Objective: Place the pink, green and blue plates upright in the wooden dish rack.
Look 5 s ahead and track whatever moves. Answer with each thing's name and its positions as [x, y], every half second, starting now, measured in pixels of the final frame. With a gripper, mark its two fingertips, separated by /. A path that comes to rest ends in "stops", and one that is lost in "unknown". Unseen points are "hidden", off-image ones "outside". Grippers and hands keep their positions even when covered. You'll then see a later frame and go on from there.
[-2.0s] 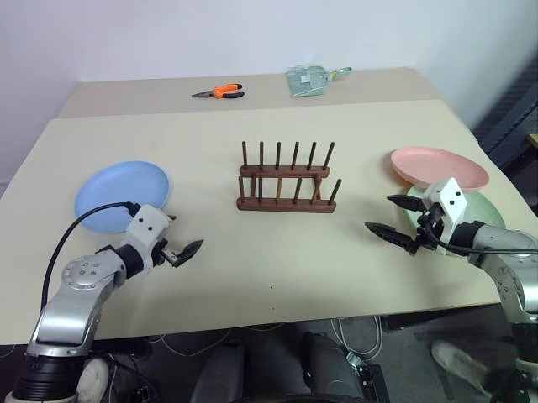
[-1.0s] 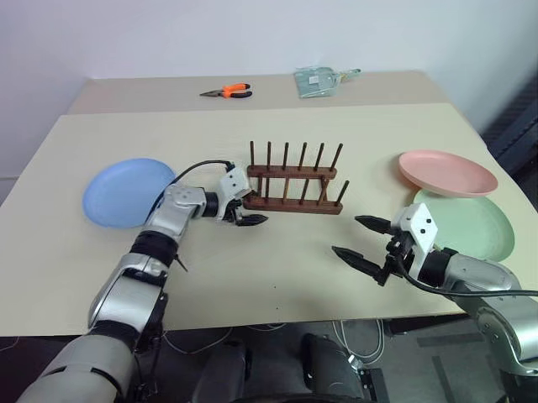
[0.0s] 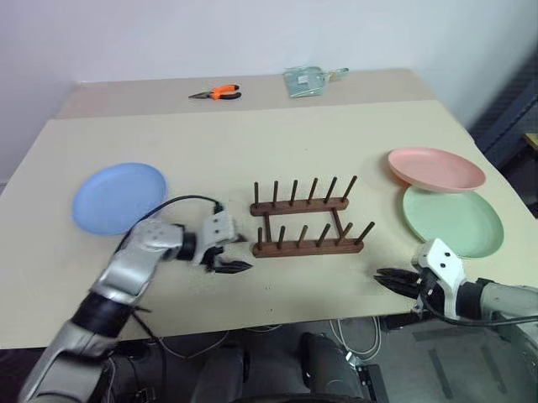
wooden dish rack: [308, 222] [312, 209] [306, 177] [306, 175] [308, 175] [310, 175] [308, 175] [312, 175] [303, 175] stops
pink plate: [436, 169] [442, 172] [444, 172] [444, 171] [421, 132] [393, 84] [372, 104] [361, 141] [351, 140] stops
green plate: [452, 220] [457, 222] [460, 223] [460, 223] [461, 222] [464, 223] [464, 222] [469, 225] [459, 220] [472, 206] [378, 40]
blue plate: [119, 198] [127, 196] [127, 196] [127, 196] [129, 195] [131, 193] [129, 195] [133, 192] [125, 197] stops
left gripper: [252, 266]/[247, 239] [284, 248]/[280, 240] [276, 217]/[272, 216] [280, 230]/[276, 223] [294, 238]/[291, 229] [293, 239]/[290, 231] [292, 242]/[288, 233] [293, 242]/[290, 233] [298, 246]/[294, 238] [298, 248]/[295, 239] [294, 243]/[291, 235]
right gripper: [373, 277]/[377, 270] [341, 242]/[346, 238] [340, 208]/[346, 203] [444, 177]/[446, 170] [425, 150]/[428, 146] [397, 115]/[402, 112] [378, 125]/[383, 123] [393, 113]/[413, 102] [401, 249]/[430, 227] [433, 220]/[435, 213] [388, 21]/[395, 19]

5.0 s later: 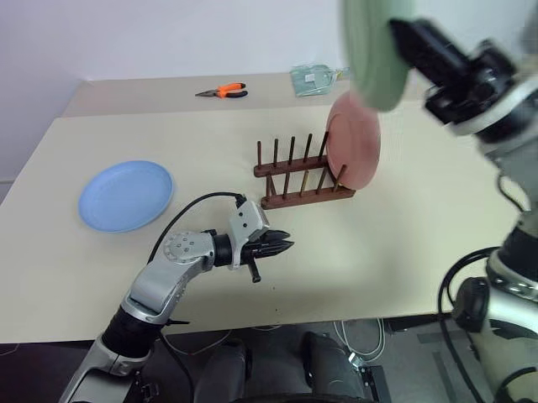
green plate: [378, 40] [309, 93] [313, 139] [310, 141] [316, 143] [315, 143] [312, 143] stops
blue plate: [126, 196] [122, 197] [122, 197] [120, 199] [125, 195] [149, 174] [182, 141] [216, 108] [240, 95] [266, 124] [268, 146]
left gripper: [294, 243]/[291, 235] [292, 244]/[288, 236] [288, 244]/[285, 237] [157, 184]/[139, 167] [115, 214]/[104, 203] [106, 189]/[97, 189] [86, 136]/[64, 141] [67, 82]/[32, 93] [140, 157]/[102, 153] [227, 225]/[204, 207] [233, 225]/[210, 207]
right gripper: [388, 21]/[395, 19] [315, 68]/[320, 66] [308, 88]/[314, 86] [289, 164]/[300, 117] [267, 196]/[277, 142] [253, 192]/[262, 150] [238, 176]/[244, 150] [222, 159]/[227, 150] [234, 121]/[246, 114] [259, 107]/[264, 105] [269, 90]/[294, 68]

